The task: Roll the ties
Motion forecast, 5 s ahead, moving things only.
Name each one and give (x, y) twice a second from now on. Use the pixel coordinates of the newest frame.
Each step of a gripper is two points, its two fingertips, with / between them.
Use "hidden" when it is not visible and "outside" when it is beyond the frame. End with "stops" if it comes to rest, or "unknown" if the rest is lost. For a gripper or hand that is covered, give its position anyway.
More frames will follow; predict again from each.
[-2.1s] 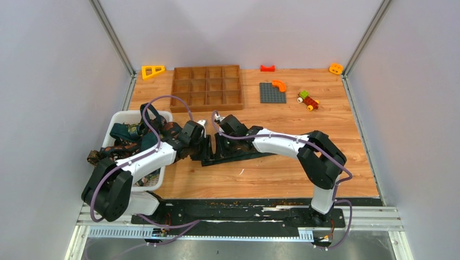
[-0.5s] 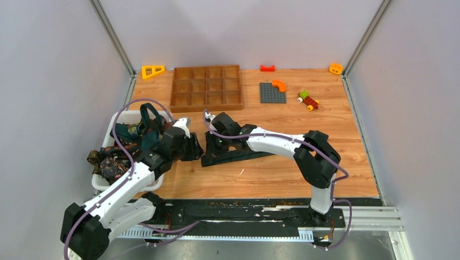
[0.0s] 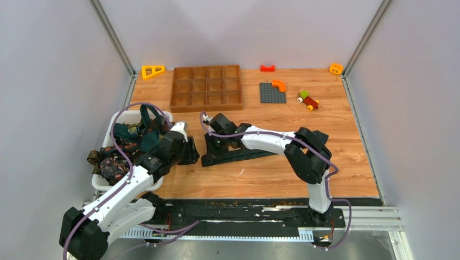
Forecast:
robot's left gripper: (190, 156)/(199, 155) (190, 158)/(199, 157) (195, 159)/(205, 159) (201, 160)/(211, 159) (204, 162)/(213, 161) (207, 161)/(213, 160) (201, 162)/(210, 159) (207, 160)/(211, 157) (210, 158)/(210, 158) (205, 159)/(205, 159) (200, 159)/(200, 159)

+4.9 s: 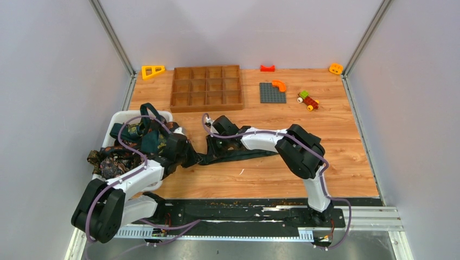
dark green tie: (242, 154) (238, 154) (239, 153) (240, 153) (242, 153) (244, 152) (248, 151) (252, 151) (255, 151) stops
robot's left gripper: (201, 159)/(201, 159) (196, 156)/(196, 156) (189, 157)/(189, 157) (189, 155)/(189, 155) (190, 155)/(190, 155) (190, 153)/(190, 153) (190, 153)/(190, 153) (195, 151)/(195, 151) (194, 150)/(194, 150) (197, 151)/(197, 151) (203, 152)/(203, 152)
robot's right gripper: (207, 160)/(208, 160) (199, 159)/(200, 158) (203, 159)/(204, 158) (217, 153)/(219, 152) (225, 156)/(226, 156) (234, 152)/(235, 152) (243, 146)/(244, 146) (244, 146)/(245, 146) (239, 151)/(240, 151) (241, 153)/(242, 153) (251, 153)/(252, 153)

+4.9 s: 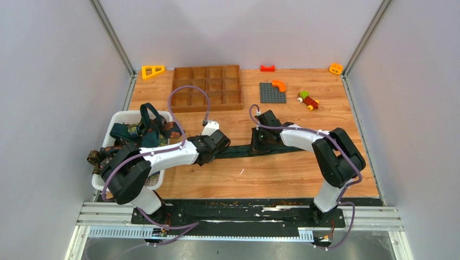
dark green tie: (258, 149) (254, 150) (249, 150) (249, 150) (249, 150) (249, 150) (252, 150) (255, 149) stops
robot's left gripper: (202, 152)/(202, 152) (203, 151)/(203, 151) (204, 149)/(204, 149) (203, 151)/(203, 151) (203, 151)/(203, 151) (203, 153)/(203, 153) (205, 153)/(205, 153) (210, 150)/(214, 151) (208, 151)/(215, 153) (210, 149)/(217, 150) (214, 147)/(221, 149)
robot's right gripper: (249, 153)/(250, 153) (243, 151)/(244, 151) (218, 153)/(219, 153) (208, 152)/(208, 152) (204, 153)/(205, 153) (205, 153)/(206, 153) (208, 152)/(209, 152) (220, 150)/(220, 150) (229, 146)/(230, 147) (232, 148)/(233, 148) (236, 146)/(237, 146)

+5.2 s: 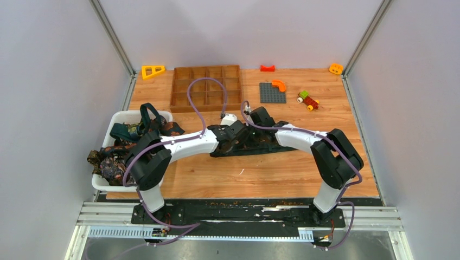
robot's left gripper: (217, 147)/(225, 149) (223, 149)/(230, 150) (221, 149)/(226, 149) (220, 148)/(220, 148) (218, 146)/(218, 146) (200, 147)/(212, 147) (202, 149)/(213, 149) (207, 147)/(214, 146) (213, 149)/(214, 149) stops
robot's right gripper: (238, 148)/(238, 148) (239, 148)/(240, 148) (231, 148)/(234, 149) (224, 152)/(227, 152) (221, 152)/(224, 152) (219, 148)/(221, 149) (220, 150)/(222, 150) (219, 150)/(221, 150) (220, 149)/(222, 149) (235, 139)/(237, 140) (236, 148)/(238, 148)

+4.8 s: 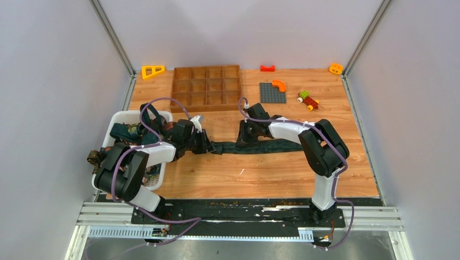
robot's left gripper: (213, 149)/(215, 149) (210, 152)/(212, 152) (205, 150)/(207, 149) (201, 145)/(203, 145) (202, 142)/(203, 142) (210, 143)/(212, 144) (215, 144)/(221, 147) (217, 146)/(226, 150) (218, 145)/(227, 148) (215, 142)/(226, 145) (200, 140)/(211, 141)
robot's right gripper: (236, 145)/(239, 146) (238, 153)/(241, 153) (239, 144)/(242, 144) (253, 145)/(256, 145) (257, 142)/(260, 142) (261, 140)/(264, 140) (262, 140)/(265, 141) (261, 141)/(265, 141) (256, 140)/(259, 140) (242, 140)/(245, 140) (227, 142)/(229, 142)

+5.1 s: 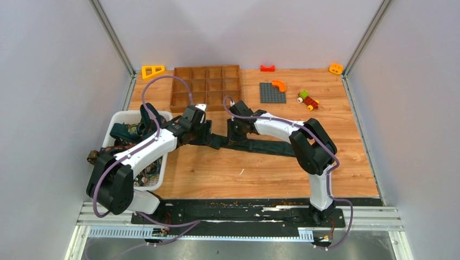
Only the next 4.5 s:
dark green tie: (257, 146) (259, 146) (261, 148) (264, 152) (266, 152) (267, 152) (266, 152) (265, 152) (265, 153) (264, 156)
robot's left gripper: (198, 141)/(210, 142) (197, 140)/(209, 140) (201, 143)/(212, 144) (206, 151)/(217, 152) (215, 153)/(226, 155) (219, 155)/(229, 157) (223, 154)/(231, 156) (226, 154)/(231, 155) (228, 154)/(230, 154) (224, 157)/(227, 158)
robot's right gripper: (228, 144)/(230, 144) (230, 147)/(233, 147) (236, 151)/(239, 151) (244, 158)/(247, 158) (244, 156)/(247, 155) (243, 153)/(246, 153) (241, 154)/(244, 153) (240, 154)/(243, 154) (240, 155)/(242, 155) (238, 161)/(241, 160)

